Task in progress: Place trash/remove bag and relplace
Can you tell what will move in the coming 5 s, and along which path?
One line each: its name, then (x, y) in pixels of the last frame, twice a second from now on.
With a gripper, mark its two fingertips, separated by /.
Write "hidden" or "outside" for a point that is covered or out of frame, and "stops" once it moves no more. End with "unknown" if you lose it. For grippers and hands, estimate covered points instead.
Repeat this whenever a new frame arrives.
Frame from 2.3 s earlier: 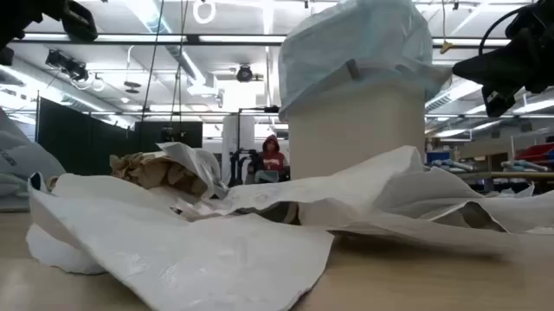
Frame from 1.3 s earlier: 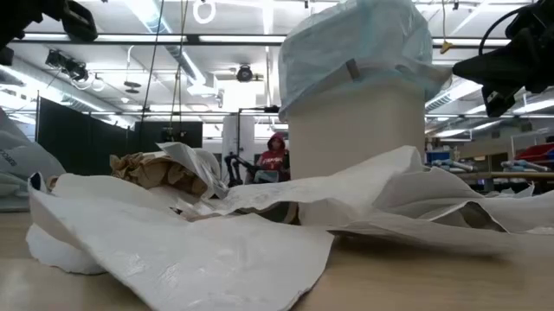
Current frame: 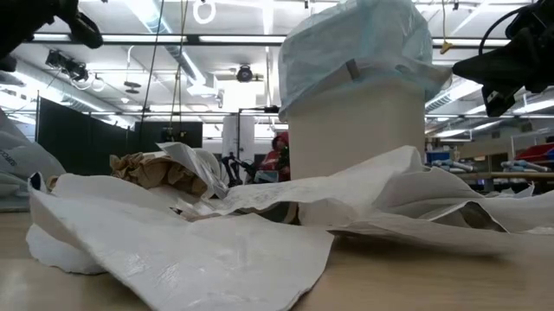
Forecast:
robot's left gripper: outside outside (137, 36)/(134, 28) (137, 36)/(134, 29) (152, 103)/(152, 96) (160, 98)/(160, 91) (175, 21)/(172, 10) outside outside outside (204, 62)/(203, 45)
robot's right gripper: (454, 68)/(454, 69) (454, 68)/(454, 68) (454, 68)/(454, 68) (454, 68)/(454, 68) (454, 68)/(454, 68) (453, 47)/(453, 47) outside outside outside (484, 15)/(476, 33) (500, 101)/(500, 100)

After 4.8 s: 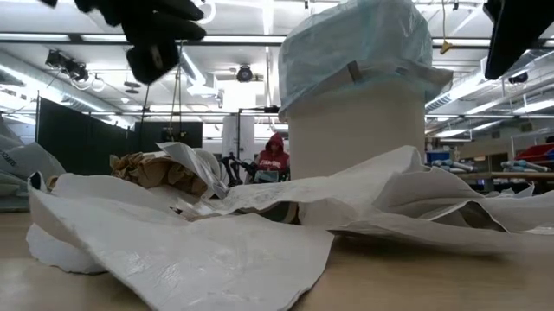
white paper scrap: (480, 195) (480, 195) (480, 195) (443, 140) (406, 85) hidden hidden hidden hidden hidden hidden
long torn white paper: (327, 190) (327, 190) (327, 190) (328, 189) (329, 188) (315, 200) stops
robot's left gripper: (201, 32)/(199, 15) (218, 44)/(216, 25) (224, 54)/(222, 38) (215, 72)/(215, 68) (160, 37)/(160, 35) (159, 68)/(159, 66) (157, 74)/(157, 72) (156, 83)/(155, 81) (143, 45)/(142, 43) (127, 42)/(126, 40) (129, 55)/(128, 53)
robot's right gripper: (495, 74)/(491, 77) (510, 160)/(518, 157) (498, 210)/(514, 207) (517, 221)/(518, 221) (435, 79)/(435, 79) outside outside outside outside outside (354, 35)/(361, 55)

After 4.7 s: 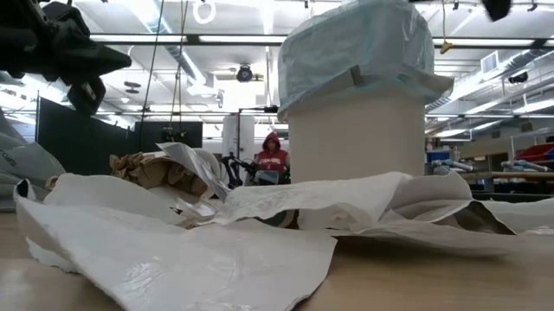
long torn white paper: (315, 200) (315, 200) (315, 200) (322, 198) (332, 196) (264, 30) (333, 4) hidden (377, 21) stops
robot's right gripper: outside (347, 74)/(353, 93) (377, 128)/(376, 146) (383, 194)/(384, 200) (390, 205)/(390, 205) outside outside outside outside outside outside

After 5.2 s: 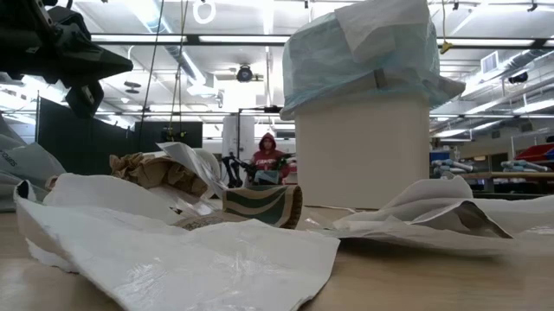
long torn white paper: (381, 22) (381, 22) (379, 14) (378, 7) (377, 3) hidden hidden hidden hidden hidden hidden
robot's left gripper: (129, 66)/(129, 65) (129, 66)/(129, 64) (130, 66)/(129, 64) (130, 66)/(129, 64) (129, 71)/(128, 69) (128, 74)/(128, 72) (127, 83)/(127, 82) stops
robot's right gripper: outside outside outside outside (368, 7)/(368, 7) outside/(369, 3) (370, 7)/(372, 10) outside (538, 49)/(538, 52) outside outside

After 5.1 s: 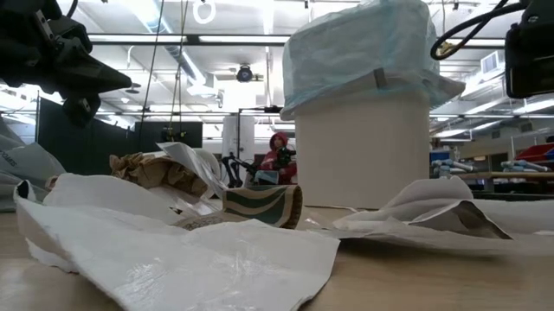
white bin with light blue liner: (363, 105) (363, 105) (363, 105) (363, 105) (363, 105) (363, 105) (363, 105) (366, 90) (371, 86) (375, 98) (375, 101)
large folded white paper: (457, 211) (443, 132) (363, 4) hidden (377, 2) hidden hidden hidden hidden hidden hidden
black printed packaging scrap: (424, 236) (439, 232) (446, 218) stops
robot's left gripper: (128, 83)/(127, 81) (130, 85)/(130, 83) (132, 86)/(131, 85) (132, 85)/(132, 84) (136, 42)/(136, 41) outside outside outside outside outside (128, 15)/(128, 14)
robot's right gripper: outside outside outside outside outside outside outside (414, 11)/(417, 26) outside/(366, 2) outside outside

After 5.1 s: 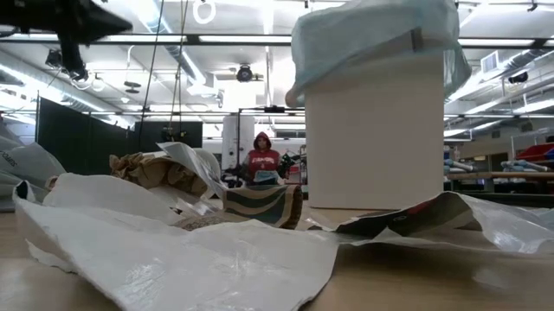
black printed packaging scrap: (446, 218) (446, 218) (446, 218) (444, 192) (442, 160) (440, 127) hidden (480, 200) (482, 205) (485, 211) (485, 211)
glossy white and clear wrapper: (459, 242) (459, 242) (459, 242) (458, 246) (456, 252) (455, 258) stops
robot's left gripper: (133, 31)/(133, 29) (142, 50)/(142, 49) (147, 63)/(147, 63) (148, 63)/(148, 63) (148, 64)/(148, 63) (151, 35)/(151, 34) (150, 27)/(150, 26) (139, 1)/(139, 0) outside outside outside
robot's right gripper: outside outside (496, 105)/(501, 122) (540, 192)/outside outside (525, 92)/(525, 92) outside outside outside (545, 92)/(544, 112) outside

